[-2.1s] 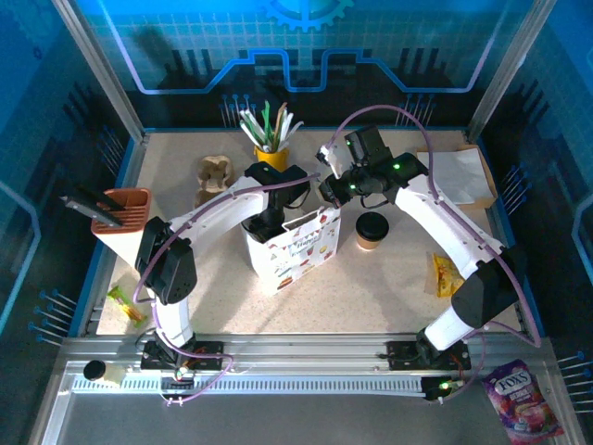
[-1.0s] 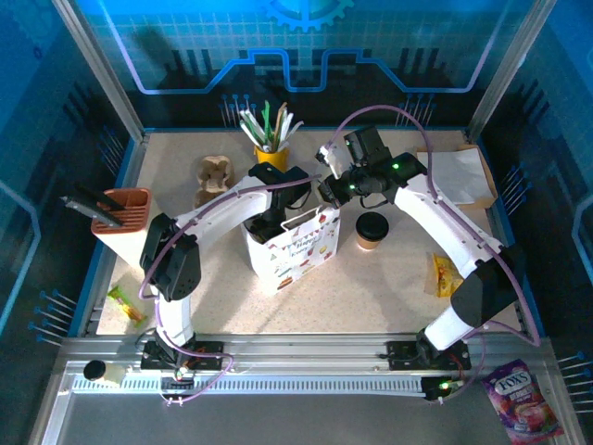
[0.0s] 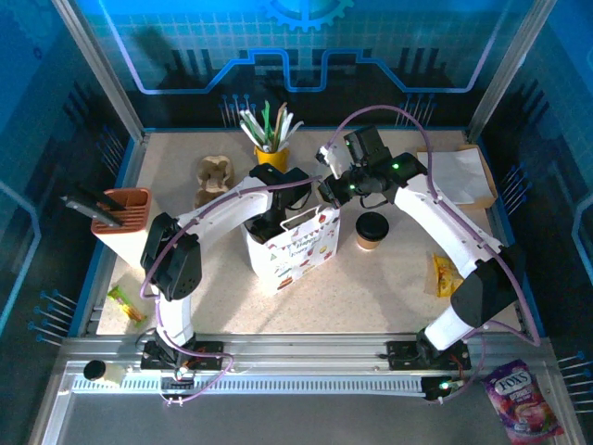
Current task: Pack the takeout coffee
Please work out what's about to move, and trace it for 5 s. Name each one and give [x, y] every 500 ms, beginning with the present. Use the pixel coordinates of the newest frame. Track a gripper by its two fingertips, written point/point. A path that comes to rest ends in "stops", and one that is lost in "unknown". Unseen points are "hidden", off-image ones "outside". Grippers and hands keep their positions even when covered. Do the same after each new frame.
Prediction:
robot's left gripper: [267, 244]/[282, 258] [267, 244]/[282, 258] [268, 245]/[283, 259] [269, 246]/[283, 260] [268, 245]/[285, 261] [270, 239]/[290, 258] [271, 233]/[291, 252] [273, 218]/[294, 239] [269, 194]/[293, 215] [235, 177]/[268, 190] [226, 241]/[255, 239]
robot's right gripper: [321, 192]/[322, 192] [321, 192]/[322, 192] [321, 193]/[321, 192] [320, 193]/[321, 193] [320, 193]/[321, 193] [320, 193]/[321, 193] [320, 193]/[321, 193] [320, 193]/[321, 192] [320, 194]/[323, 191] [317, 180]/[330, 173] [316, 192]/[327, 188]

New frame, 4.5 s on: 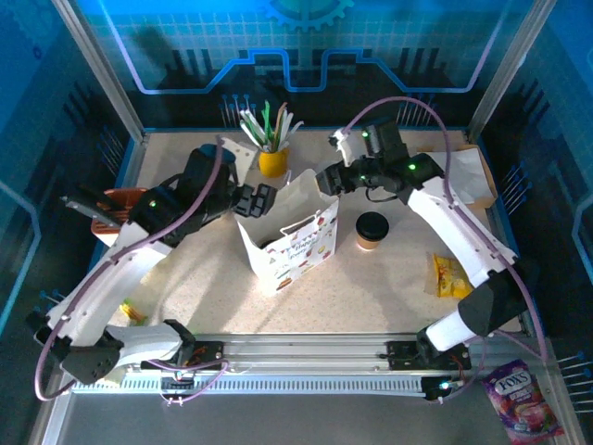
brown coffee cup with black lid: [272, 254] [273, 254] hidden hidden hidden hidden hidden [276, 237] stops
robot's left gripper: [236, 176]/[269, 190] [226, 241]/[255, 239] [244, 237]/[261, 236] [241, 216]/[253, 215] [246, 203]/[255, 203] [259, 180]/[269, 181] [242, 166]/[266, 169] [236, 178]/[261, 182] stops
robot's right gripper: [317, 181]/[330, 174] [316, 192]/[327, 187] [320, 207]/[330, 203] [320, 221]/[329, 215] [336, 217]/[352, 208] [363, 202]/[387, 194] [362, 214]/[391, 204] [360, 226]/[388, 215] [359, 230]/[385, 219] stops

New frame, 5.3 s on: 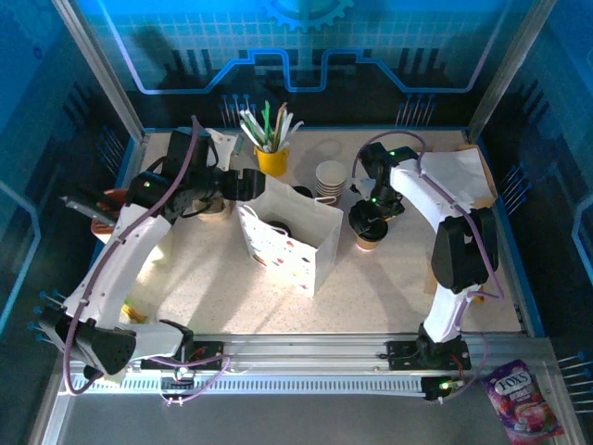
white printed paper bag: [291, 235] [291, 235] [291, 235] [291, 235] [291, 235] [291, 235] [293, 235] [298, 237] [301, 238] stops
brown coffee cup with black lid: [370, 232] [370, 232] [370, 232] [370, 228] [371, 213] [371, 196] [358, 196] [337, 207] [323, 216] [322, 220] [321, 224]
brown coffee cup with black lid: [276, 237] [276, 237] [276, 237] [276, 237] [276, 237] [276, 237] [279, 238] [284, 239] [287, 239] stops
robot's left gripper: [237, 176]/[262, 181] [237, 176]/[263, 181] [237, 176]/[263, 181] [237, 178]/[262, 182] [234, 184]/[261, 189] [246, 192]/[259, 195] [251, 193]/[257, 194] [263, 195]/[264, 195] stops
robot's right gripper: [360, 231]/[383, 220] [360, 231]/[384, 220] [362, 232]/[383, 222] [363, 230]/[382, 221] [372, 214]/[392, 204] [374, 200]/[395, 187] [368, 196]/[388, 180] [339, 216]/[355, 196] [322, 224]/[336, 205] [316, 230]/[330, 211] [316, 233]/[329, 215]

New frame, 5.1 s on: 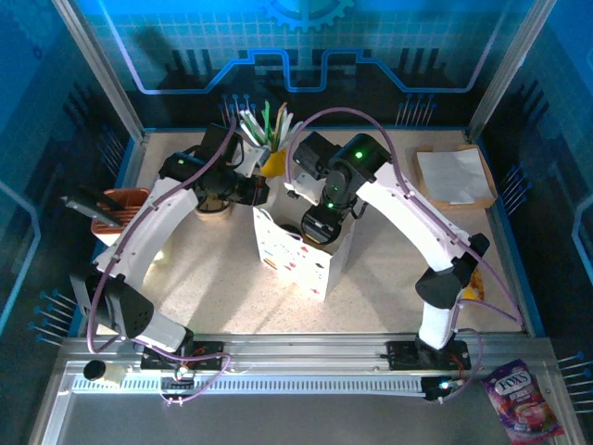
brown coffee cup with black lid: [321, 225] [321, 233] [321, 240] [321, 246] hidden hidden hidden hidden hidden hidden hidden
robot's right gripper: [317, 234]/[330, 215] [319, 239]/[332, 221] [317, 247]/[330, 229] [313, 253]/[325, 237] [312, 256]/[324, 240] stops

